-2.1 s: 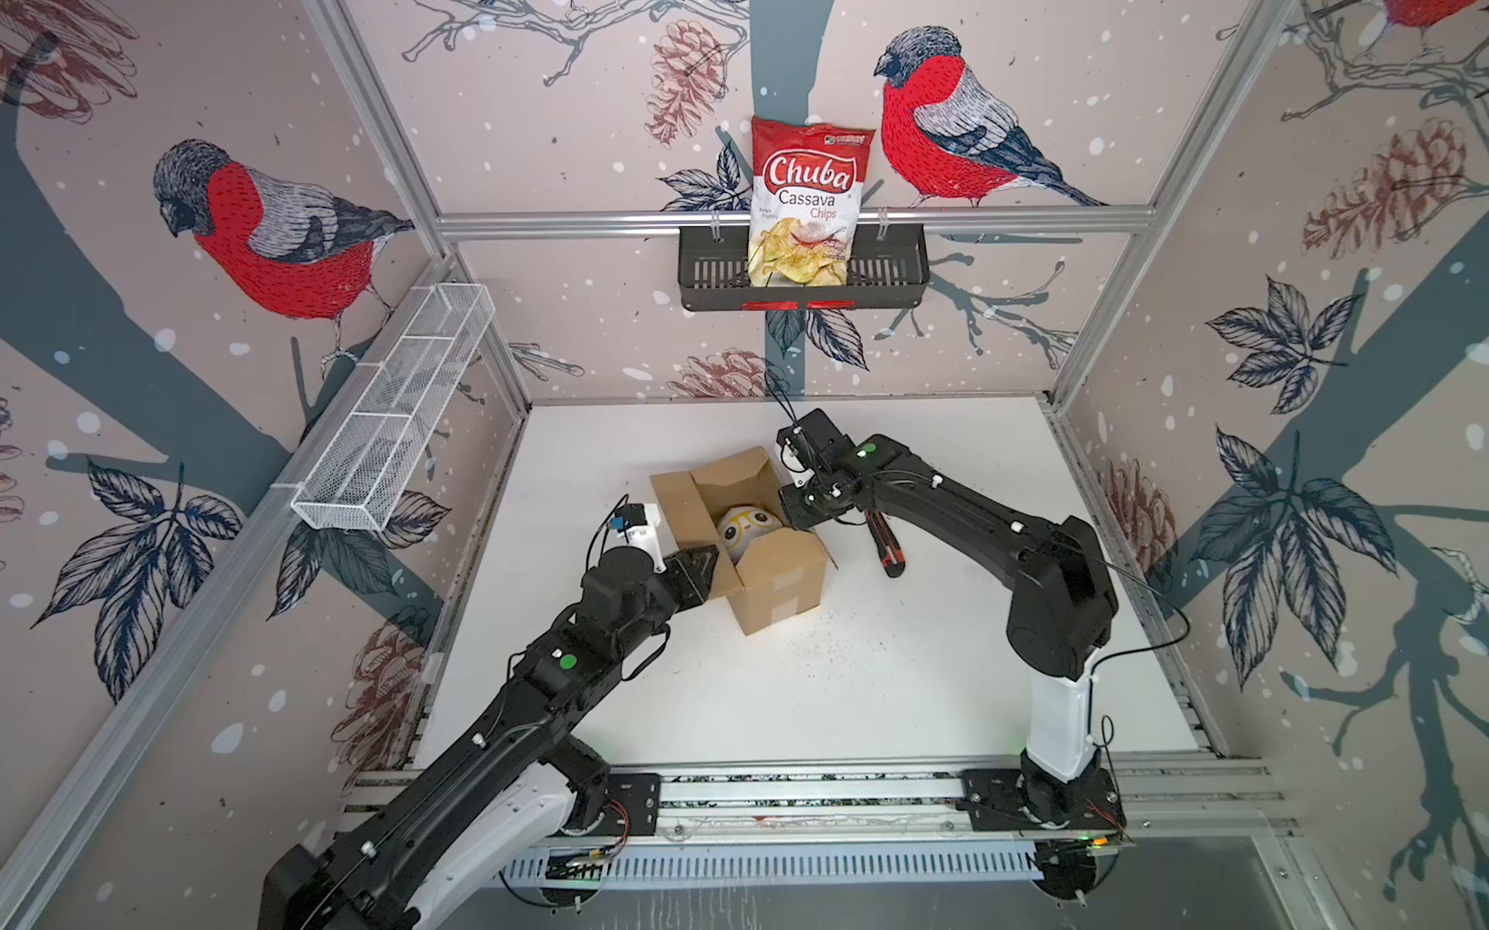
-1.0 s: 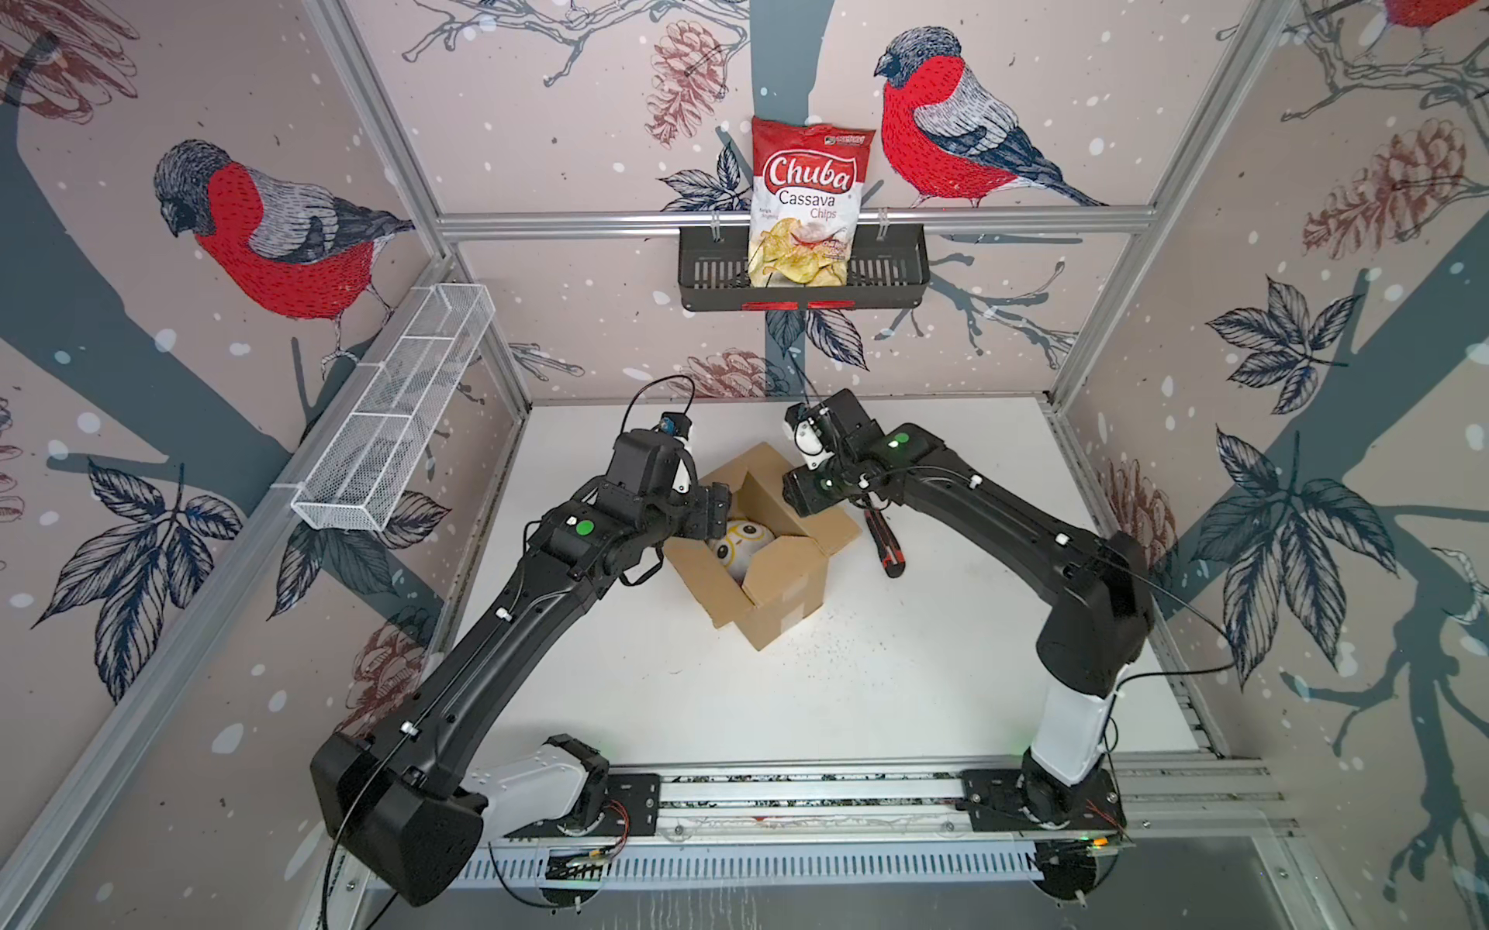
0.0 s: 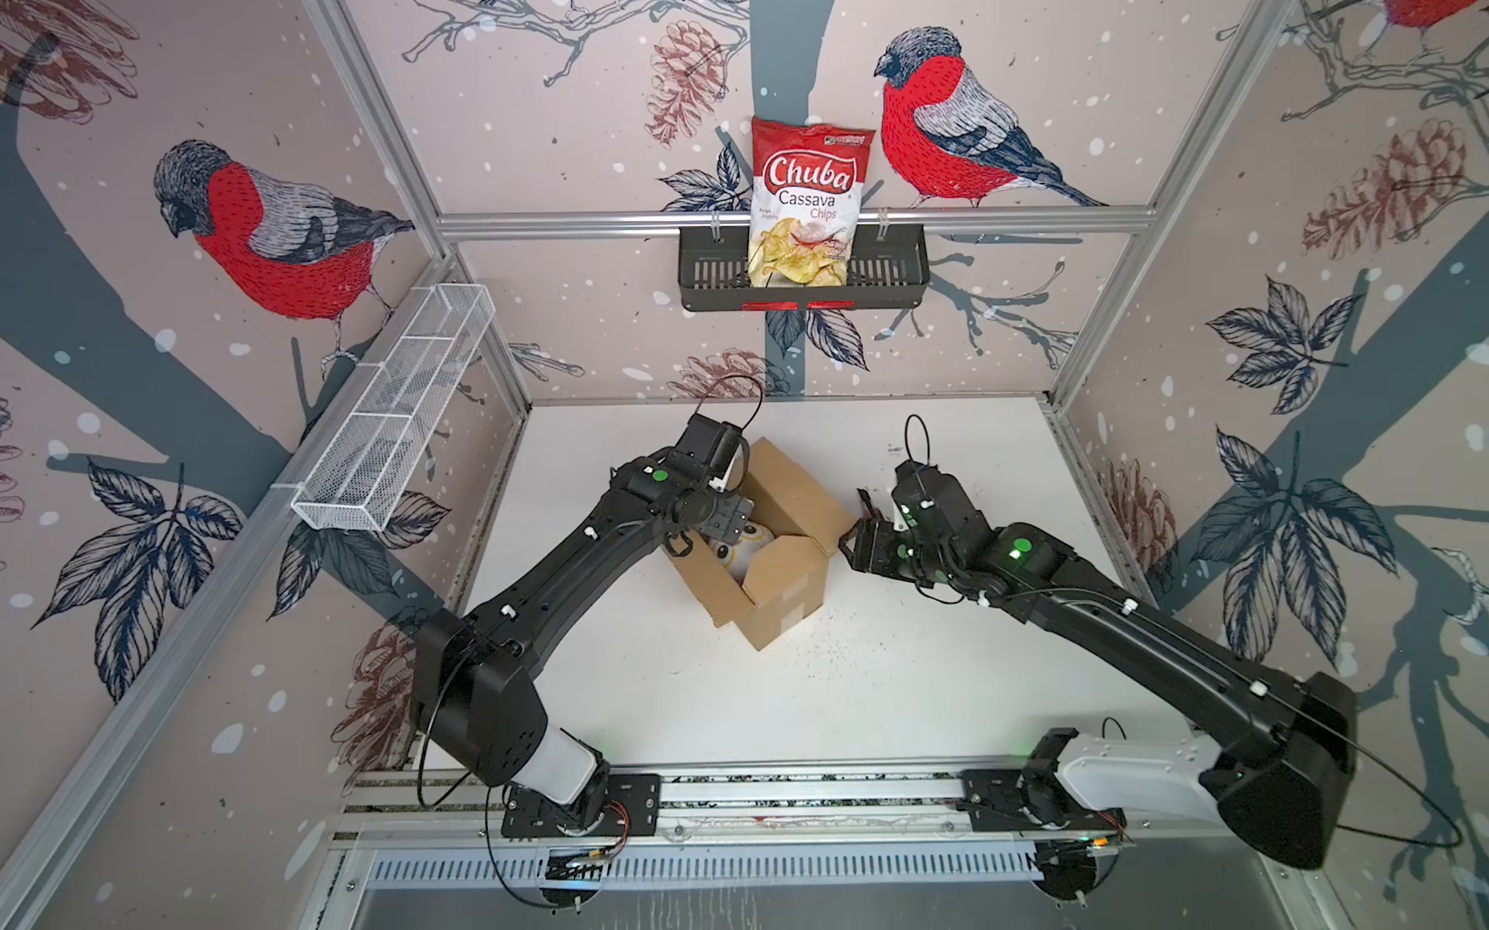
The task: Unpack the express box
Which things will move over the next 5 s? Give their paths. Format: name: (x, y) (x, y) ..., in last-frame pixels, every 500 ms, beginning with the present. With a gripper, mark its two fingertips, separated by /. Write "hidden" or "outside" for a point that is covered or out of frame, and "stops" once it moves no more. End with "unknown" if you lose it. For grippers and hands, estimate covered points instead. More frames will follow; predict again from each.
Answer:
robot's left gripper: (681, 491)/(733, 515) (676, 479)/(724, 503) (676, 481)/(720, 504) (680, 483)/(724, 506) (659, 468)/(704, 487) (638, 443)/(687, 457) (648, 442)/(687, 452) (659, 450)/(695, 459) (677, 454)/(710, 461) (691, 458)/(724, 466) (698, 473)/(713, 478)
robot's right gripper: (840, 542)/(876, 550) (812, 544)/(847, 554) (822, 518)/(846, 529) (829, 512)/(847, 521) stops

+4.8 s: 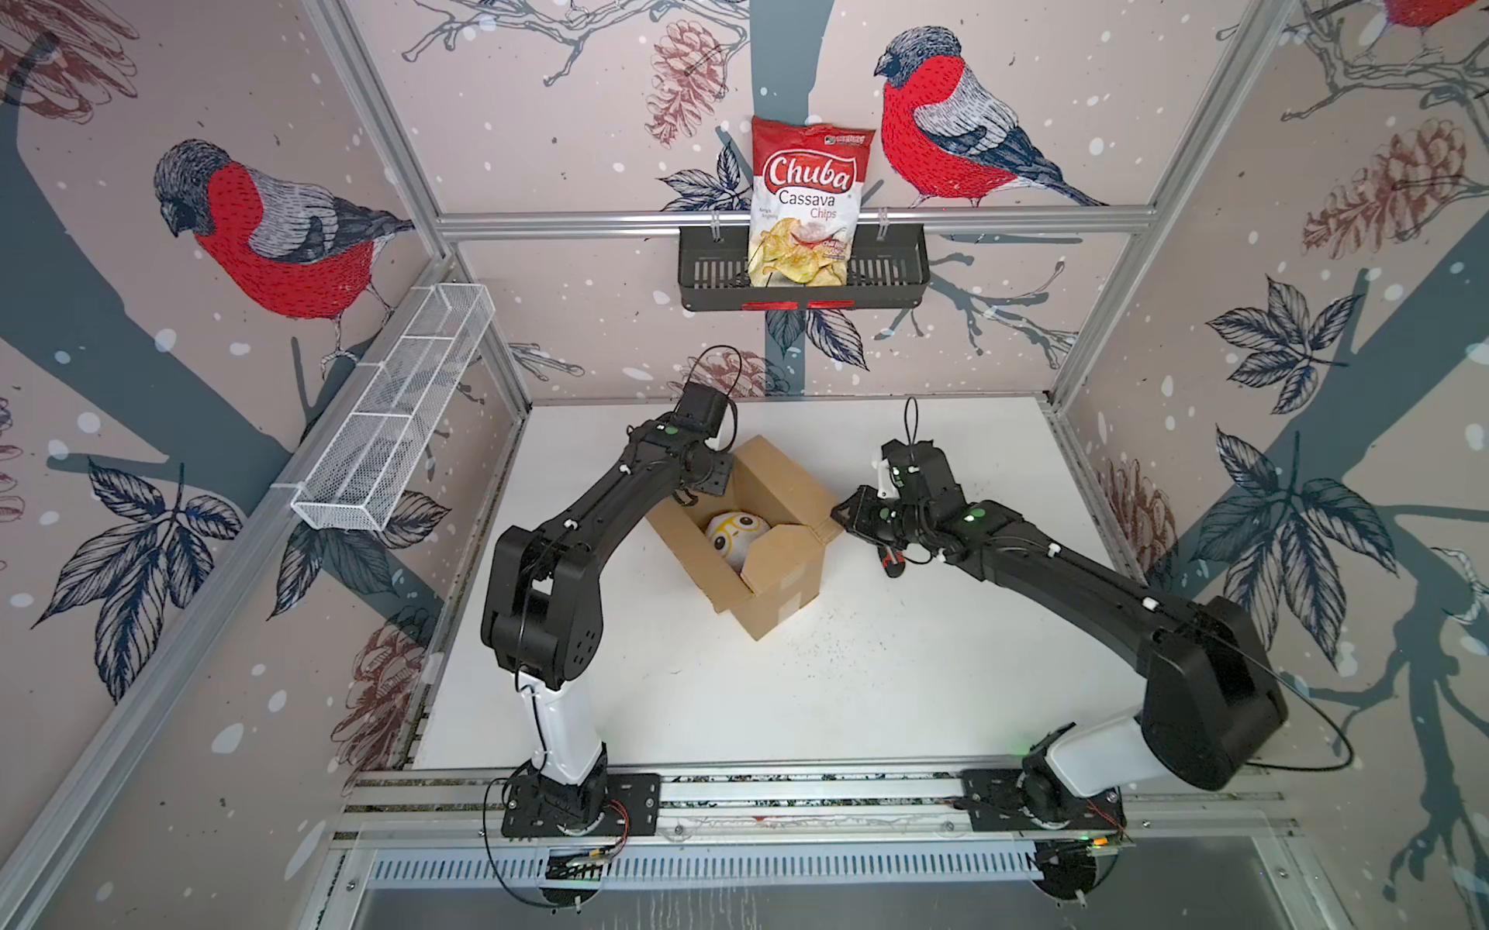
robot's left gripper: (691, 470)/(720, 478) (697, 481)/(705, 483) (682, 501)/(687, 502) (676, 531)/(682, 530) stops
robot's right gripper: (833, 513)/(839, 516) (828, 503)/(853, 514) (849, 487)/(881, 499) (831, 485)/(873, 490) (790, 497)/(838, 493) (781, 516)/(831, 506) (792, 513)/(842, 504) (823, 508)/(871, 502) (848, 509)/(896, 507) (833, 522)/(877, 521) (824, 527)/(864, 525)

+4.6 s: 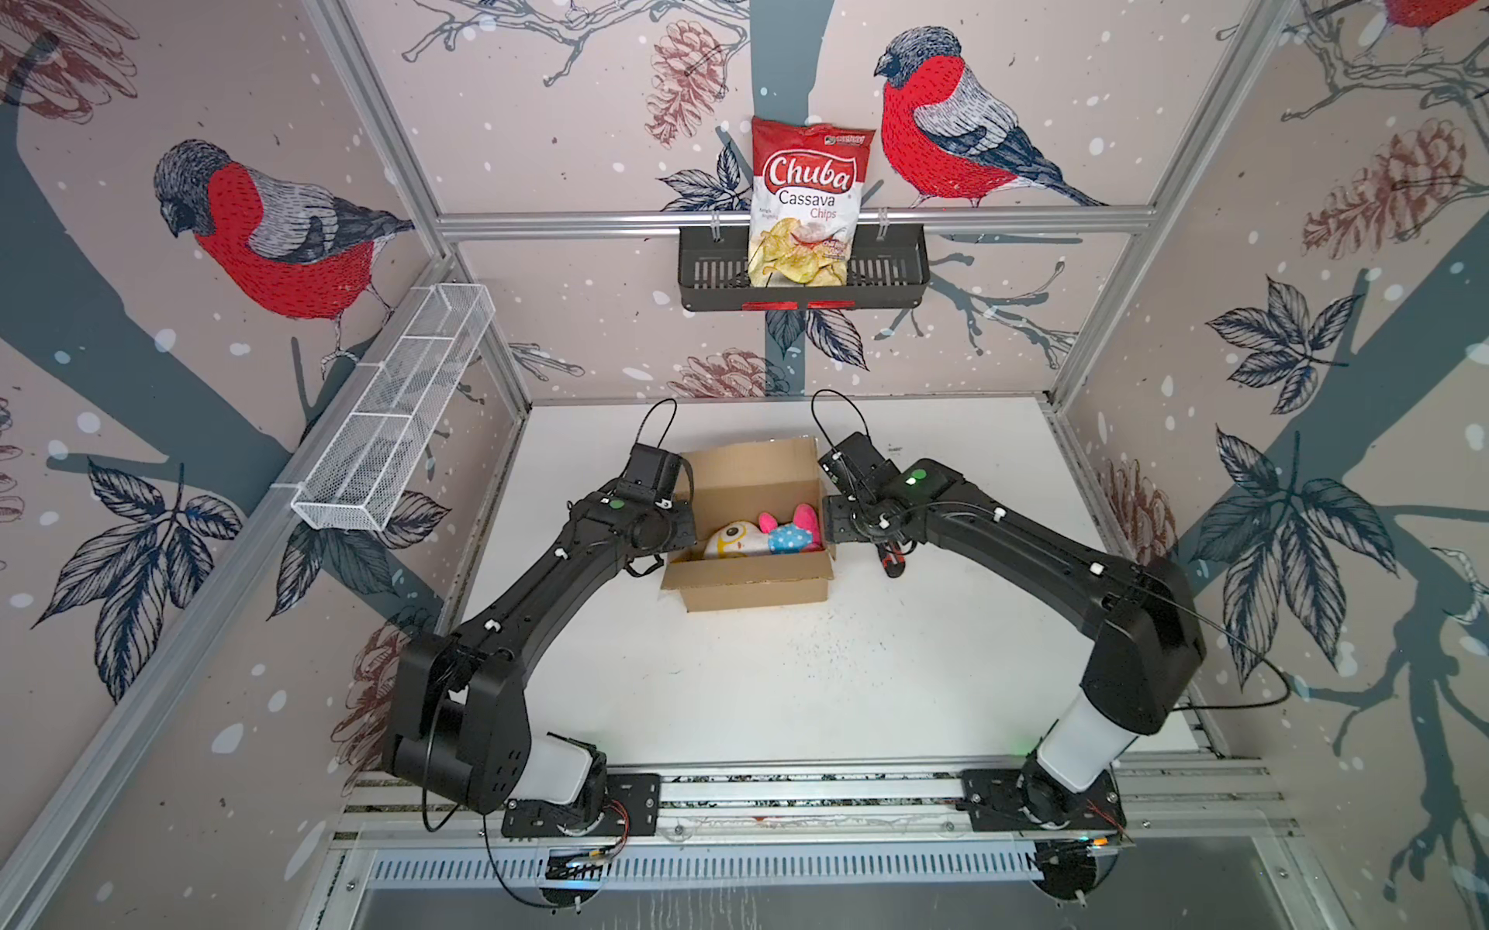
brown cardboard box: (756, 525) (761, 521) (765, 516) (784, 538) stops
pink and blue plush toy: (763, 537) (764, 532) (765, 528) (787, 551) (800, 560) (800, 560) (800, 561) (800, 562) (796, 555) (789, 543) (788, 516)
robot's left gripper: (675, 531)/(680, 531) (673, 527)/(678, 526) (683, 497)/(689, 498) (711, 503)/(716, 504) (718, 491)/(736, 497) (675, 466)/(703, 471) (639, 490)/(671, 490) (637, 505)/(669, 504) (642, 515)/(684, 514) (655, 517)/(696, 516) (663, 519)/(703, 517)
robot's right gripper: (829, 524)/(872, 521) (827, 522)/(868, 521) (854, 498)/(891, 495) (819, 510)/(849, 499) (774, 536)/(804, 520) (768, 549)/(802, 527) (769, 571)/(803, 546) (770, 582)/(799, 561) (778, 570)/(786, 564) (772, 535)/(776, 533) (772, 504)/(775, 503)

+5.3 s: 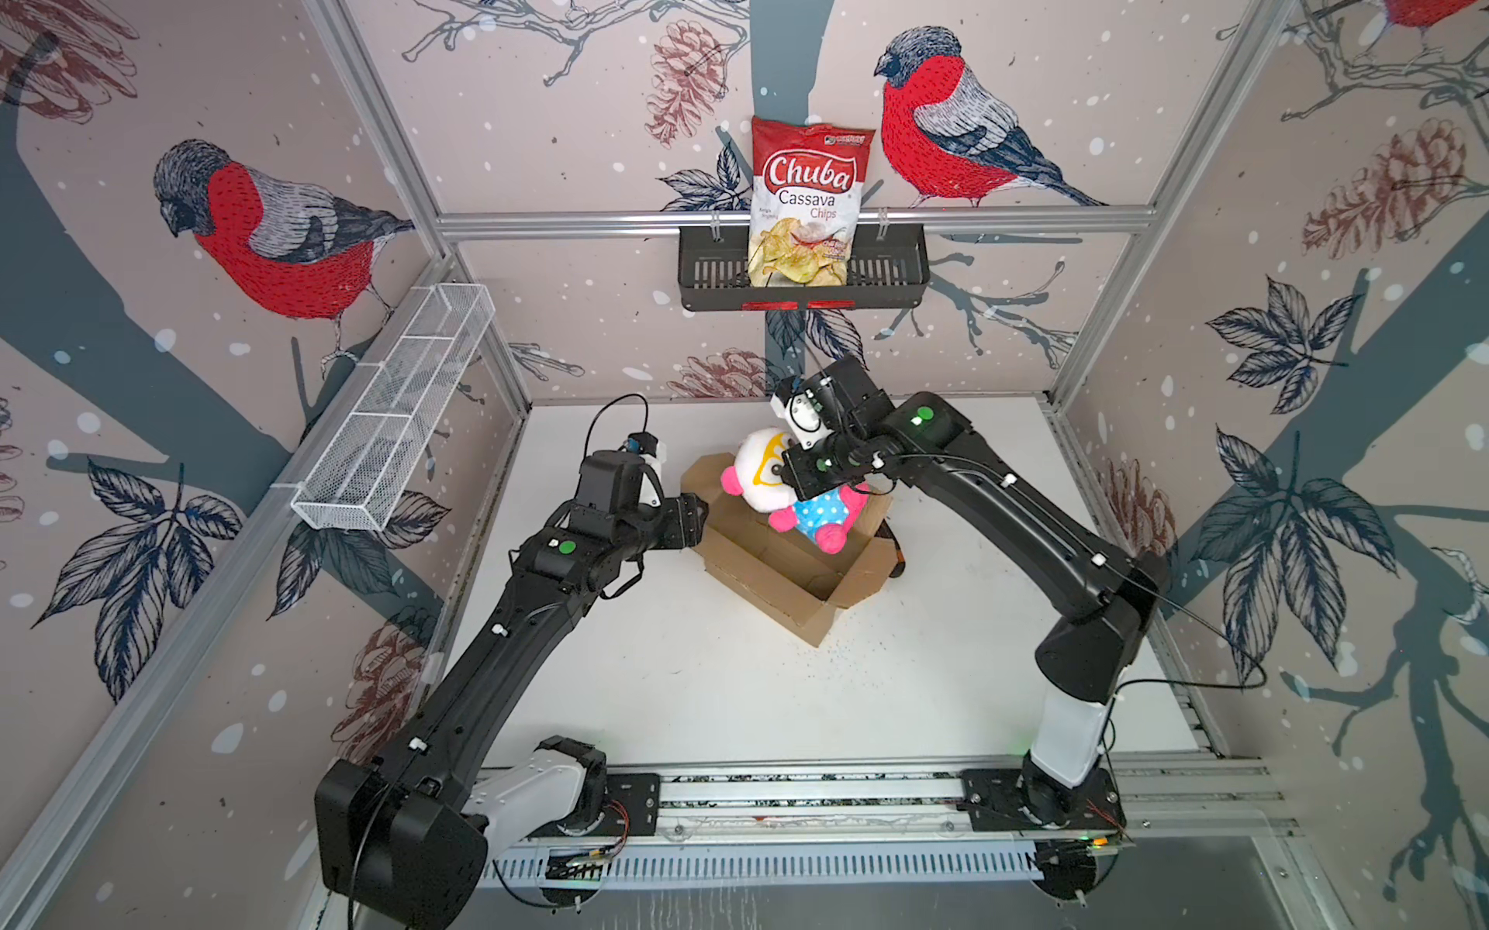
pink and blue plush toy: (793, 488) (893, 458) (985, 474) (987, 496) (989, 509) stops
robot's left gripper: (667, 509)/(707, 507) (672, 484)/(713, 482) (673, 467)/(714, 464) (670, 467)/(711, 464) (668, 470)/(709, 466) (667, 471)/(708, 466) (667, 473)/(708, 469) (667, 475)/(708, 471) (666, 478)/(708, 474) (662, 477)/(705, 473) (652, 474)/(700, 469)
robot's right gripper: (786, 476)/(788, 475) (896, 433)/(898, 433) (988, 460)/(990, 460) (988, 491)/(990, 492) (987, 498)/(988, 499) (982, 498)/(984, 499) (979, 501)/(981, 502) (971, 502)/(980, 505) (965, 500)/(985, 508) (967, 489)/(1001, 501) (979, 482)/(1019, 497)

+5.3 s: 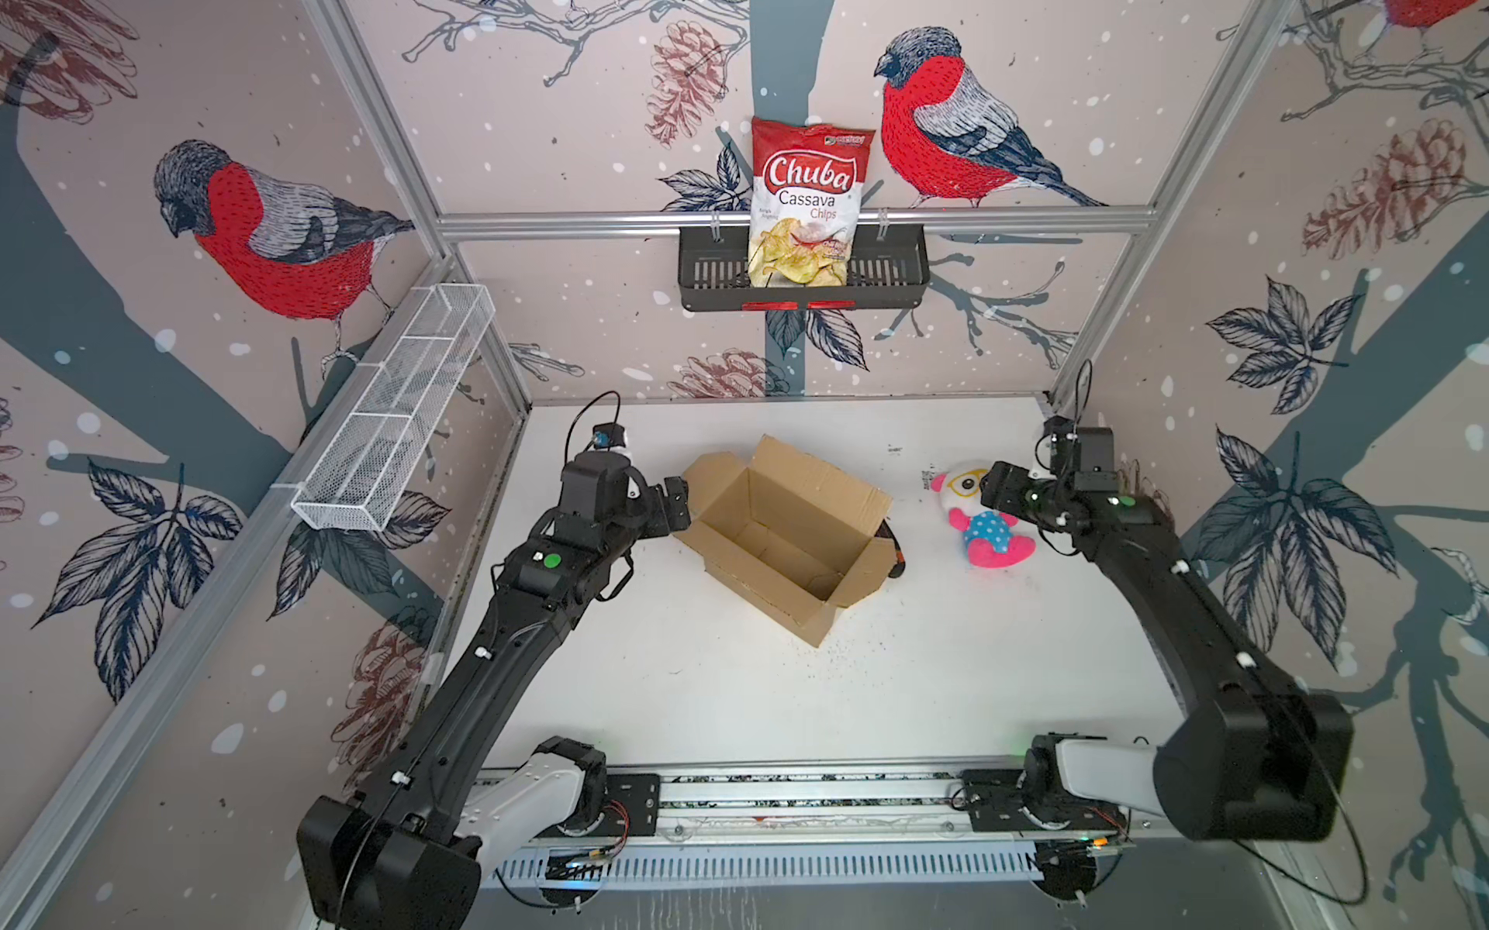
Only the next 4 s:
robot's left gripper: (625, 495)/(683, 486) (552, 565)/(607, 536) (536, 567)/(592, 541) (543, 544)/(599, 525) (554, 530)/(611, 515) stops
robot's right gripper: (981, 483)/(1025, 498) (964, 505)/(1023, 519) (962, 501)/(1020, 515) (968, 507)/(1028, 520) (996, 515)/(1057, 535) (1002, 523)/(1062, 543) (996, 514)/(1055, 531) (997, 513)/(1056, 530) unknown

